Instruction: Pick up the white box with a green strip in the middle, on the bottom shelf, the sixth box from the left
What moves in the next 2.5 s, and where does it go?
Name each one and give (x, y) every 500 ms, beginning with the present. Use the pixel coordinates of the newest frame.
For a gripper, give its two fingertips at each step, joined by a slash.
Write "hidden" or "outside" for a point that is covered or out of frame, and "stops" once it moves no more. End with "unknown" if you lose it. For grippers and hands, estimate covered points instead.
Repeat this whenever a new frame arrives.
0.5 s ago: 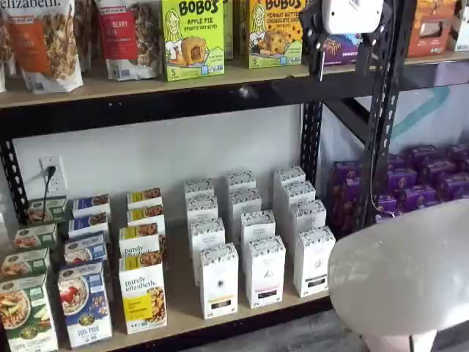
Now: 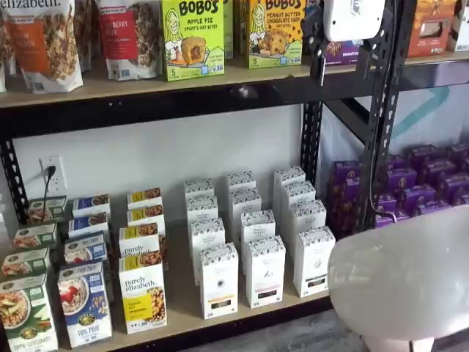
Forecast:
robot gripper: (322, 86)/(366, 81) (320, 122)/(363, 116) (312, 169)/(354, 163) (302, 213)/(341, 207) (291, 238)/(329, 232) (291, 252)/(327, 245)

